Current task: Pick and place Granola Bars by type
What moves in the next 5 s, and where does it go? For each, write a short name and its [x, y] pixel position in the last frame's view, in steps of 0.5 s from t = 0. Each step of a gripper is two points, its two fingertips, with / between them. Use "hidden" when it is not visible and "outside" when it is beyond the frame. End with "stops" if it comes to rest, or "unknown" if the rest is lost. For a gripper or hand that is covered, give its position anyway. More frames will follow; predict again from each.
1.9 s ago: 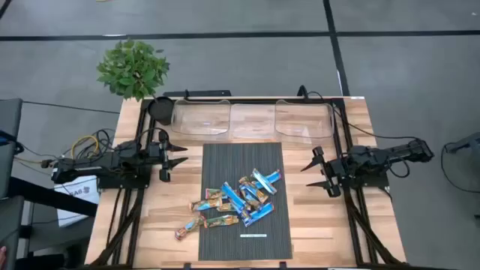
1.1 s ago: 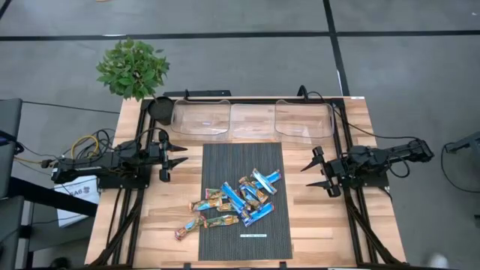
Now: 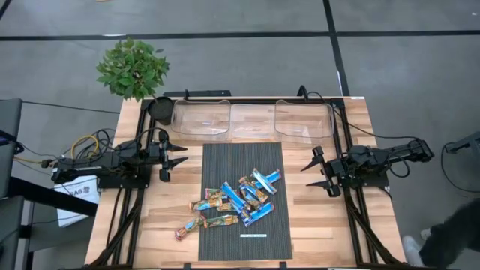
robot's left gripper: [188, 150]/[188, 158] [188, 150]/[188, 158] [188, 151]/[188, 158] [190, 153]/[191, 161] [205, 159]/[204, 167] [226, 175]/[224, 182] [230, 189]/[226, 195] [236, 190]/[232, 196] [235, 187]/[231, 193] [240, 186]/[236, 192] [240, 186]/[237, 191]

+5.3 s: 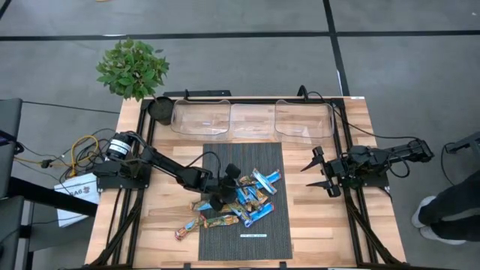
blue granola bar: [239, 193] [245, 188] [253, 169] [250, 143] [241, 118] [243, 111] [246, 110] [244, 113] [243, 119] hidden hidden
robot's left gripper: [239, 188]/[238, 190] [246, 189]/[245, 190] [254, 164]/[254, 165] [252, 138]/[252, 139] [242, 116]/[243, 117] [240, 106]/[241, 107] [249, 111]/[250, 112] [243, 116]/[244, 116] [240, 113]/[244, 115] [242, 112]/[246, 114] [260, 121]/[262, 125]

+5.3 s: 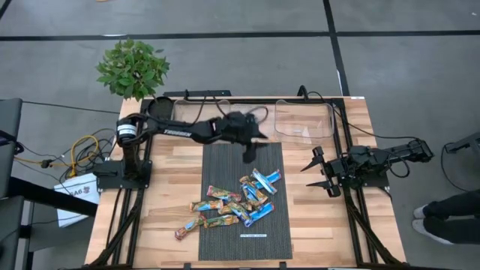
blue granola bar: [240, 213] [240, 213] [240, 213] [240, 213] [240, 213] [241, 213] [244, 212] [246, 211] [254, 210] [265, 191] [268, 153]
robot's left gripper: [268, 140]/[268, 146] [269, 173]/[267, 179] [253, 197]/[249, 201] [247, 204]/[242, 208] [240, 209]/[236, 213] [242, 206]/[238, 210] [245, 207]/[241, 210] [246, 206]/[245, 208] [250, 205]/[250, 206] [263, 189]/[262, 189] [267, 145]/[267, 146]

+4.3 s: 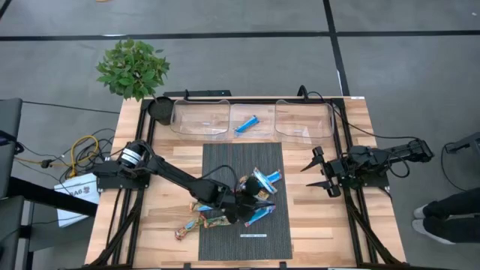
blue granola bar: [260, 206] [271, 168] [264, 131] [256, 110] [251, 113] [248, 116] [245, 119] hidden [243, 120] stops
robot's left gripper: [258, 200]/[257, 200] [268, 165]/[268, 165] [258, 121]/[259, 122] [254, 113]/[254, 114] [249, 116]/[249, 117] [247, 119]/[248, 120] [246, 117]/[249, 122] [253, 120]/[255, 125] [269, 140]/[268, 146] [267, 171]/[264, 176] [254, 195]/[250, 199]

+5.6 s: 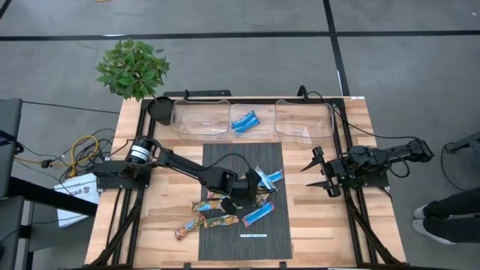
brown and blue granola bar: [253, 195] [254, 194] [255, 192] [257, 191] [257, 183] [254, 174] [255, 159] [254, 133] [251, 111] [251, 115] [251, 119]
robot's left gripper: [253, 193]/[249, 197] [254, 194]/[249, 199] [256, 193]/[252, 197] [254, 195]/[253, 195] [254, 188]/[254, 189] [255, 170]/[255, 170] [256, 160]/[256, 161] [253, 121]/[253, 122] [252, 112]/[252, 113] [253, 117]/[253, 117] [251, 118]/[251, 118]

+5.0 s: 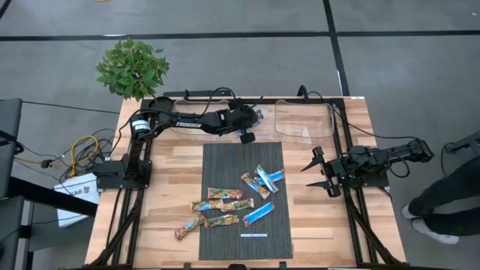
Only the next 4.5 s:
robot's left gripper: [251, 118]/[251, 118] [249, 115]/[251, 120] [252, 117]/[254, 122] [261, 122]/[261, 128] [265, 139]/[265, 144] [255, 161]/[254, 167] [236, 185]/[234, 191] [220, 195]/[219, 201] [211, 203]/[211, 209] [208, 203]/[209, 209]

